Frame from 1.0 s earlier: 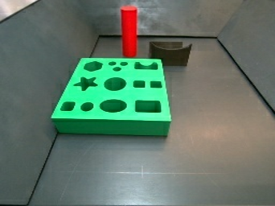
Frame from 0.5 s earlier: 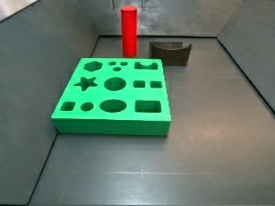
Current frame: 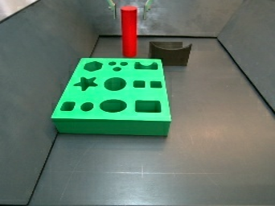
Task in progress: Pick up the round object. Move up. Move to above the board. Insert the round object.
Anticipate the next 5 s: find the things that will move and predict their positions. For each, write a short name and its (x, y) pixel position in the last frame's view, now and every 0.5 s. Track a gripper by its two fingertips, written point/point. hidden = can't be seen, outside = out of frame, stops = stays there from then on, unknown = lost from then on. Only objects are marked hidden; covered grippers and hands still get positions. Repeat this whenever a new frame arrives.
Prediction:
red cylinder: (129, 31) (129, 31) (130, 31) (130, 28) (131, 21) (135, 8) (135, 4) (134, 2) (133, 1) (131, 1) (129, 2)
gripper: (144, 19)/(118, 19) (143, 22)/(118, 22) (136, 21)/(125, 21) (137, 19)/(126, 19) (137, 9)/(125, 9) outside outside outside outside outside outside

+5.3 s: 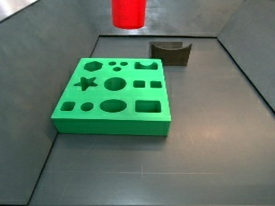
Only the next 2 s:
red cylinder: (128, 2) (135, 16) (130, 29) (117, 37) (111, 47)
gripper: outside outside (138, 18)/(118, 18) (124, 25)/(104, 26) (123, 36)/(104, 37)

